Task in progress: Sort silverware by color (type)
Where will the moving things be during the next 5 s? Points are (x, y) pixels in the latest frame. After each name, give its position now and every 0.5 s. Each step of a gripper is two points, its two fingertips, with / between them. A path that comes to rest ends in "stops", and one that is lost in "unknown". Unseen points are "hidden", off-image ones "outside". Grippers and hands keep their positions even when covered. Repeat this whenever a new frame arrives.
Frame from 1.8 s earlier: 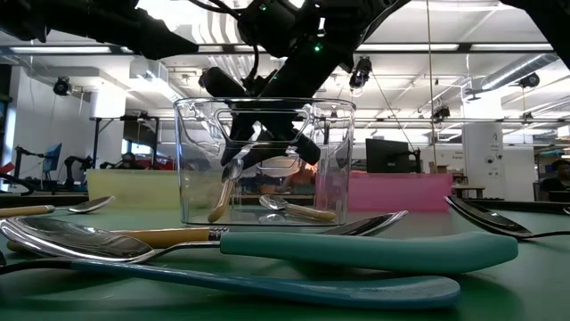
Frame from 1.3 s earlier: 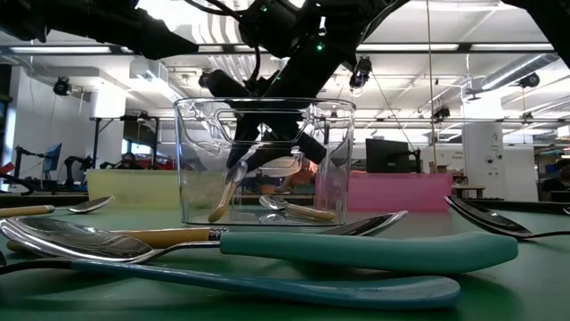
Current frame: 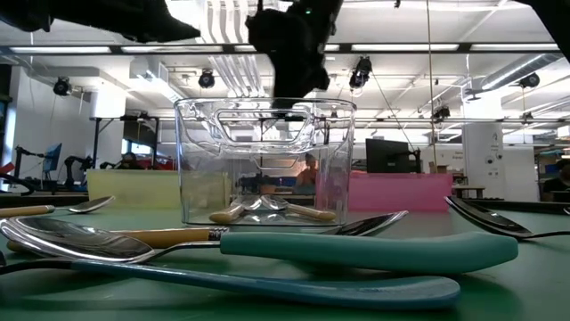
robot's left gripper: (191, 33)/(198, 34) (205, 16)/(210, 12) (218, 23)/(223, 15) (236, 25)/(242, 16) (238, 19)/(244, 13) (238, 16)/(243, 14) (237, 21)/(243, 18) stops
robot's right gripper: (277, 115)/(280, 117) (340, 117)/(340, 118) (413, 109)/(413, 109) (490, 125)/(491, 126) (553, 144)/(555, 146) outside outside outside outside outside outside

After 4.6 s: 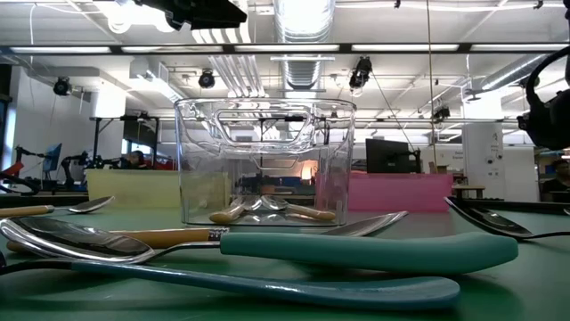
spoon with teal handle: (567, 210) (567, 206) (565, 186) (483, 114) (420, 79) (382, 101) (355, 121) (363, 131) (368, 137) (372, 152) (377, 169)
robot's left gripper: (237, 23)/(242, 19) (237, 23)/(242, 20) (237, 24)/(242, 21) (236, 25)/(241, 22) (224, 18)/(227, 13) (200, 13)/(202, 6) (187, 8)/(188, 1) (179, 1)/outside stops
robot's right gripper: outside outside outside (474, 105)/(475, 106) (350, 66)/(351, 67) (323, 99)/(323, 99) (327, 121)/(327, 121) (340, 130)/(340, 130) (345, 133)/(345, 133) (350, 146)/(350, 146) (351, 166)/(351, 166)

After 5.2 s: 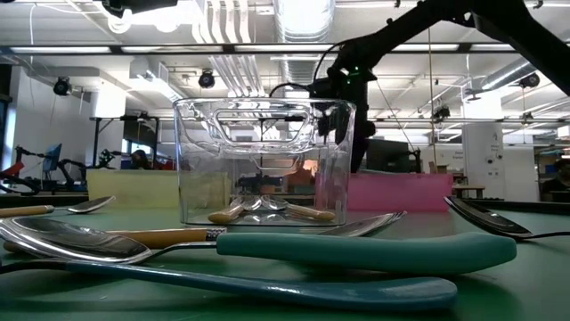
robot's right gripper: (353, 173)/(353, 173) (362, 181)/(361, 181) (356, 181)/(356, 181) (358, 182)/(358, 182) (358, 183)/(358, 183) (356, 183)/(356, 183) (359, 186)/(359, 186) (358, 188)/(358, 188) (355, 188)/(355, 188) (360, 194)/(360, 194) (360, 197)/(360, 197)

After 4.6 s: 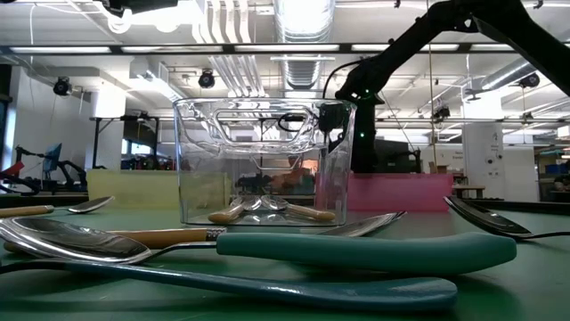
robot's left gripper: (176, 2)/outside (176, 2)/outside (176, 3)/outside (176, 3)/outside (176, 3)/outside (176, 3)/outside (176, 3)/outside (176, 3)/outside (179, 5)/(181, 0) (192, 35)/(196, 25) (182, 68)/(186, 53)
robot's right gripper: (362, 196)/(362, 196) (360, 197)/(360, 196) (359, 197)/(359, 197) (358, 197)/(358, 197) (358, 197)/(358, 197) (361, 197)/(361, 197) (359, 197)/(359, 197) (358, 196)/(358, 196) (345, 150)/(345, 150) (321, 75)/(321, 76) (331, 59)/(331, 59)

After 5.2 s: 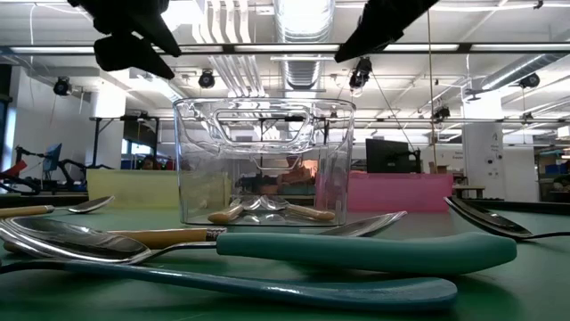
spoon with wooden handle: (52, 208) (52, 208) (52, 208) (52, 208) (52, 208) (52, 208) (85, 166) (118, 124) (175, 30) (192, 22) (211, 35)
robot's left gripper: (172, 75)/(177, 57) (123, 57)/(101, 27) (41, 152)/(36, 152) (23, 168)/(29, 170) (18, 200)/(29, 203) (22, 212)/(33, 216) (31, 215)/(33, 215) (106, 146)/(108, 146) (178, 26)/(179, 26) (198, 21)/(201, 21) (208, 36)/(211, 36)
robot's right gripper: (335, 60)/(334, 61) (340, 53)/(338, 55) (347, 36)/(345, 38) (347, 42)/(345, 44) (347, 42)/(345, 44) (347, 42)/(345, 44) (347, 42)/(345, 44) (340, 40)/(339, 42) outside outside outside/(268, 1)

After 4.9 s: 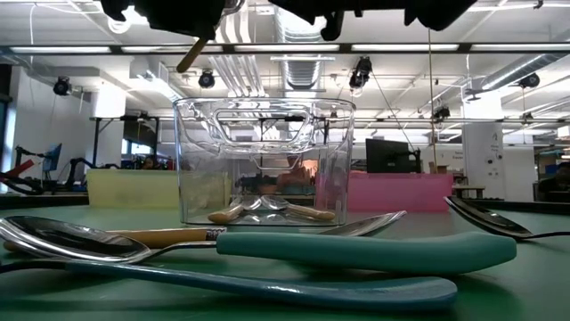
spoon with wooden handle: (209, 33) (220, 45) (222, 51) (223, 56) (246, 56) (263, 52) (266, 39) (248, 75) (248, 107) (251, 129) (252, 132)
robot's left gripper: (206, 34)/(210, 34) (215, 47)/(218, 47) (217, 52)/(221, 53) (213, 51)/(225, 54) (198, 31)/(216, 40) (185, 18)/(190, 26) outside outside outside outside outside
robot's right gripper: outside outside/(254, 9) (240, 6)/(247, 13) (242, 14)/(243, 15) (257, 11)/(257, 12) (262, 8)/(262, 9) (257, 1)/(257, 1) (241, 46)/(241, 46) (243, 88)/(243, 88) (250, 116)/(250, 116) (252, 122)/(252, 123)

